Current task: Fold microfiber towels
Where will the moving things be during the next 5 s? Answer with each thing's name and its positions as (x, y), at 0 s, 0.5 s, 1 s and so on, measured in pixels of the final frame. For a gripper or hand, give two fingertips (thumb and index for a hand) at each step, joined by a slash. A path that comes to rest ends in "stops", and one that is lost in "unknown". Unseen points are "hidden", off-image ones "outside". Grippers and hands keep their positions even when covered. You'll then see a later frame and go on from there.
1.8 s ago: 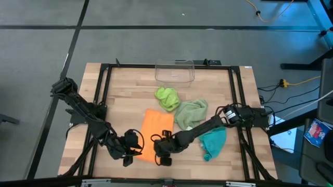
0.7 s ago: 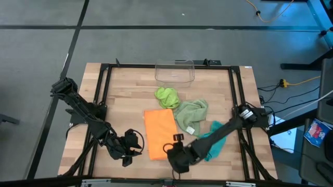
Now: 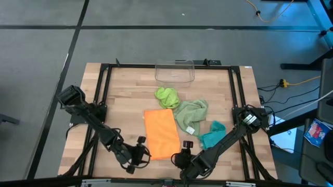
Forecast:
robot's left gripper: (151, 157)/(149, 163) (152, 154)/(149, 163) (160, 146)/(159, 155) (154, 156)/(151, 165) (156, 156)/(154, 164) (154, 154)/(153, 162) (154, 153)/(153, 161) (155, 154)/(154, 157) (155, 154)/(155, 154) (155, 156)/(155, 156) (153, 149)/(153, 149)
robot's right gripper: (178, 160)/(179, 155) (176, 157)/(177, 150) (169, 146)/(170, 139) (177, 162)/(176, 156) (177, 161)/(176, 155) (177, 159)/(176, 153) (179, 157)/(178, 151) (178, 156)/(178, 151) (177, 154)/(177, 153) (176, 150)/(176, 150) (174, 141)/(174, 141)

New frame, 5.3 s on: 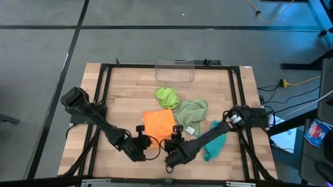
robot's left gripper: (152, 142)/(152, 142) (150, 133)/(150, 133) (148, 125)/(148, 125) (148, 120)/(148, 120) (146, 118)/(146, 121) (145, 115)/(145, 119) (140, 123)/(141, 127) (134, 133)/(133, 137) (133, 133)/(133, 137) (128, 123)/(128, 127) (128, 124)/(128, 128)
robot's right gripper: (172, 134)/(172, 133) (170, 124)/(170, 124) (169, 117)/(169, 117) (168, 115)/(169, 114) (169, 115)/(169, 112) (172, 114)/(173, 110) (179, 126)/(179, 121) (165, 146)/(165, 142) (153, 145)/(154, 135) (156, 142)/(155, 133) (160, 135)/(159, 126)

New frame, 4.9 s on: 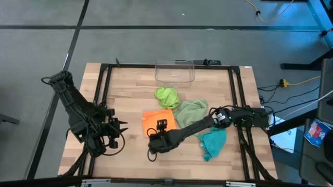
orange microfiber towel: (159, 123) (158, 121) (158, 120) (158, 119) (158, 119) (158, 119) (157, 118) (159, 116) (159, 114) stops
robot's right gripper: (160, 136)/(159, 127) (159, 128)/(159, 119) (158, 128)/(159, 122) (158, 128)/(157, 123) (163, 135)/(162, 130) (160, 130)/(160, 124) (159, 128)/(159, 123) (164, 124)/(164, 119) (159, 121)/(160, 116) (160, 119)/(161, 113) (157, 119)/(157, 115)

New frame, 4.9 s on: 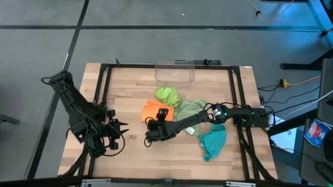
orange microfiber towel: (158, 113) (158, 113) (158, 114) (163, 103) (169, 81) (173, 66) (173, 70) (175, 78) stops
human hand on the right: outside outside outside outside outside (182, 186)/(187, 181) (179, 186)/(183, 178) (183, 186)/(188, 182) (182, 186)/(185, 179) (182, 186)/(185, 182) (185, 182)/(191, 173)
robot's right gripper: (157, 119)/(158, 115) (157, 118)/(157, 116) (157, 115)/(157, 115) (164, 101)/(164, 100) (174, 67)/(174, 67) (171, 59)/(171, 59) (169, 61)/(169, 61) (175, 79)/(174, 79) (175, 81)/(174, 77) (175, 82)/(173, 76) (173, 74)/(174, 69)

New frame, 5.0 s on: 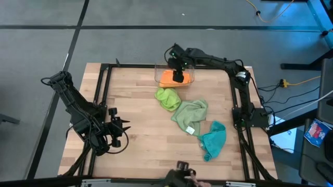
human hand on the right: (185, 182)/(191, 173) outside outside outside outside outside outside (176, 185)/(178, 178) (178, 186)/(180, 182) outside outside
robot's left gripper: (130, 122)/(131, 126) (131, 117)/(132, 121) stops
robot's right gripper: (173, 74)/(174, 69) (173, 76)/(174, 75) (175, 80)/(176, 79) (173, 80)/(173, 79) (173, 80)/(174, 79) (173, 78)/(174, 78) (170, 76)/(171, 75) (173, 73)/(174, 73) (175, 71)/(176, 70) (174, 76)/(175, 75) (170, 70)/(172, 69)

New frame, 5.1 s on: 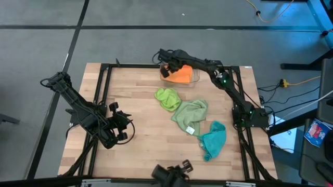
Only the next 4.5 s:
orange microfiber towel: (176, 74) (178, 76) (179, 77) (180, 77) (180, 77) (180, 77) (180, 77) (186, 76) (191, 75) (192, 76)
clear plastic container: (180, 74) (180, 75) (180, 75) (181, 75) (181, 75) (181, 75) (181, 75) (188, 74) (194, 73) (195, 74)
robot's left gripper: (131, 116)/(133, 120) (131, 116)/(133, 119) (130, 115)/(131, 118) (130, 115)/(131, 118) (132, 116)/(133, 120) (135, 119)/(136, 123) (156, 91)/(157, 94) (163, 79)/(164, 80) (166, 74)/(167, 76) (143, 89)/(143, 91)
robot's right gripper: (174, 69)/(175, 68) (175, 76)/(176, 76) (179, 79)/(180, 78) (179, 85)/(180, 84) (179, 101)/(179, 99) (189, 110)/(189, 108) (198, 105)/(199, 103) (199, 102)/(200, 101) (203, 105)/(204, 103) (201, 108)/(201, 107)

